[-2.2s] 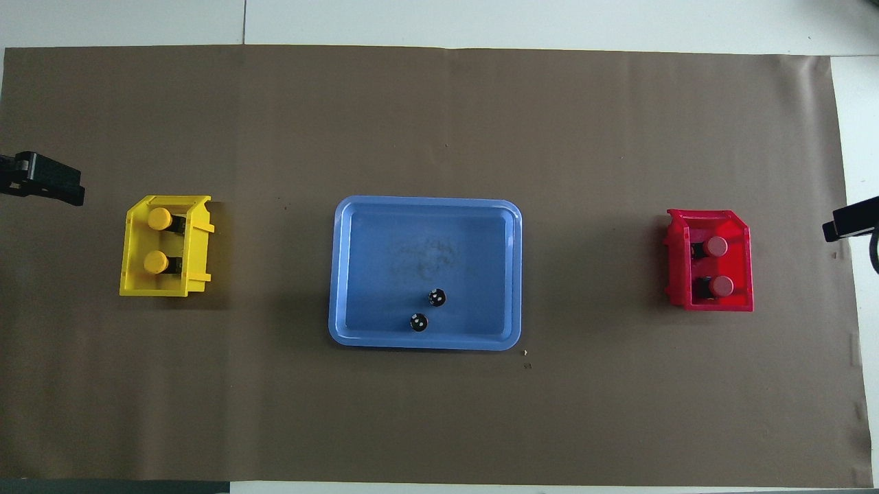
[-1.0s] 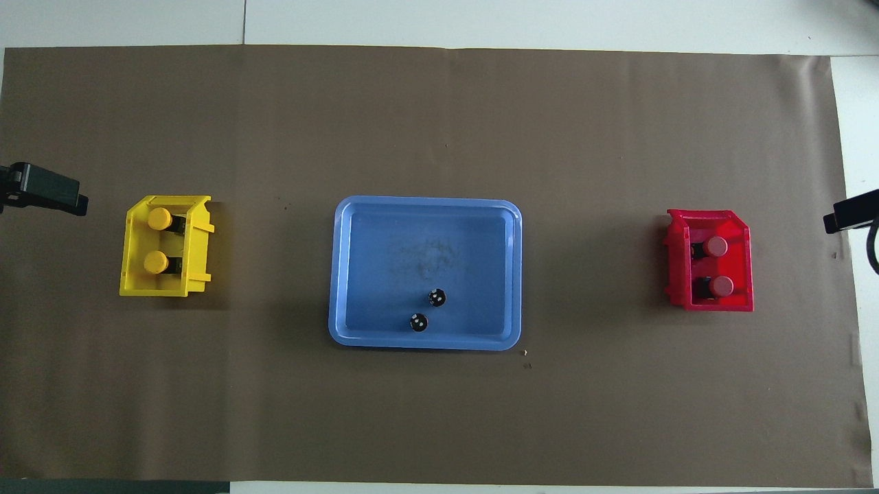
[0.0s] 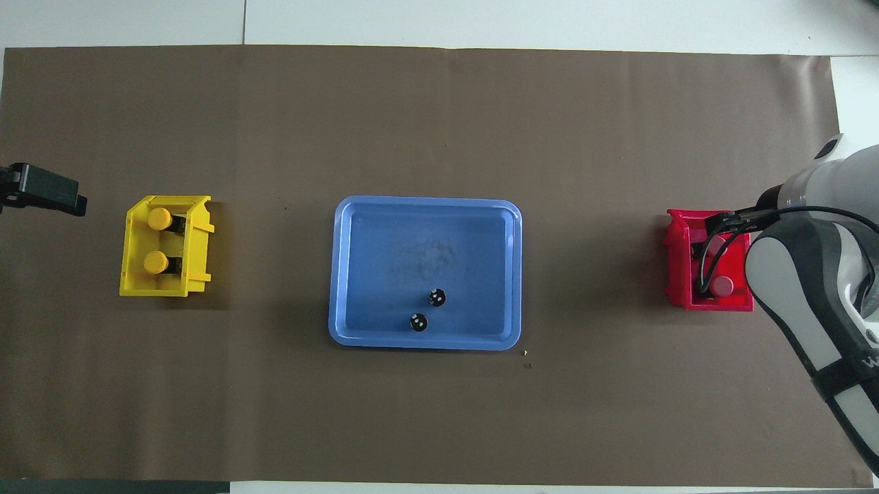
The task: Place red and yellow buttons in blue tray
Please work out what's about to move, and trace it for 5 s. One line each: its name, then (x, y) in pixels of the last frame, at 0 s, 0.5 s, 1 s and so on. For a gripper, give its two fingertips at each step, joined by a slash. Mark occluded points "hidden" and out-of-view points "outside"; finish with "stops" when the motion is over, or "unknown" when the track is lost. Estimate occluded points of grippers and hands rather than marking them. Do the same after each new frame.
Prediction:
red push button: (710, 247) (710, 247) (710, 247) (710, 247) (710, 247) (713, 219) hidden hidden hidden (437, 232) (437, 232)
robot's left gripper: (76, 206)/outside (76, 206)/outside (76, 206)/outside (76, 206)/outside (76, 206)/outside (76, 207)/outside (70, 211)/outside (84, 198)/(18, 202) (146, 201)/(99, 204) (162, 210)/(119, 213) (170, 216)/(130, 218)
robot's right gripper: (749, 223)/(710, 228) (738, 235)/(702, 239) (734, 240)/(698, 244) (735, 243)/(700, 246) (726, 247)/(701, 249) (750, 221)/(726, 225) (621, 178)/(595, 180) (447, 232)/(424, 229) (453, 234)/(425, 231) (545, 190)/(489, 187) (717, 238)/(668, 241)

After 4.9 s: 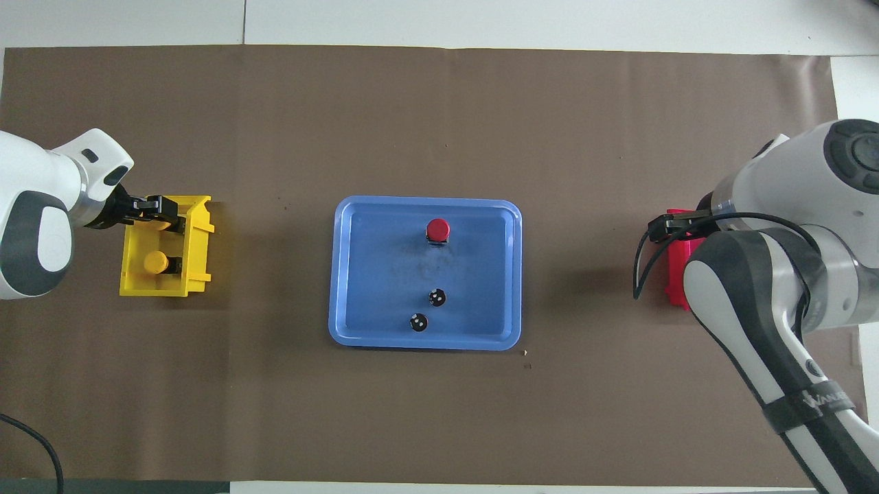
red push button: hidden (714, 287) (714, 287) (714, 287) (714, 287) (713, 280) (676, 234) (525, 218) hidden hidden (485, 233)
yellow push button: (166, 221) (166, 221) (157, 209) (154, 166) hidden hidden hidden (391, 235) stops
robot's left gripper: (170, 216)/(129, 218) (174, 220)/(137, 222) (154, 208)/(130, 210) (229, 155)/(205, 163) (403, 223)/(382, 231) (398, 234)/(378, 242) (402, 221)/(353, 237) (223, 181)/(165, 183) (159, 215)/(103, 212) (169, 234)/(126, 231) (169, 238)/(132, 236)
robot's right gripper: (709, 233)/(658, 236) (734, 253)/(693, 258) (736, 261)/(699, 267) (737, 272)/(701, 279) (737, 281)/(703, 288) (730, 278)/(708, 282) (713, 224)/(687, 230) (539, 217)/(514, 215) (495, 228)/(473, 226) (501, 234)/(474, 231) (619, 174)/(558, 162)

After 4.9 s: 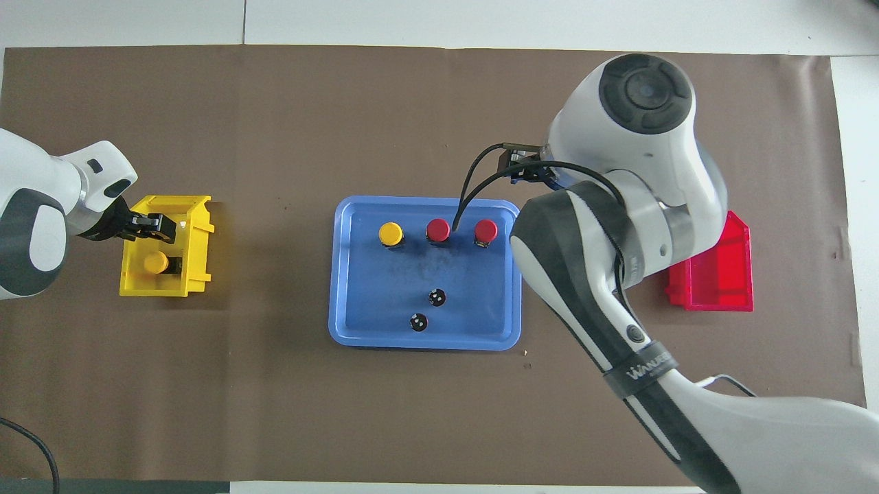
yellow push button: (162, 262) (162, 262) (162, 262) (149, 248) (182, 221) (321, 232) (349, 241) (360, 244) stops
robot's left gripper: (168, 236)/(131, 234) (172, 250)/(135, 249) (164, 256)/(142, 256) (157, 244)/(135, 244) (172, 200)/(144, 201) (332, 224)/(309, 227) (354, 232)/(332, 236) (366, 237)/(344, 241) (366, 233)/(336, 238) (336, 193)/(283, 207) (172, 182)/(99, 191)
robot's right gripper: (575, 187)/(517, 177) (779, 185)/(706, 177) outside/(808, 210) stops

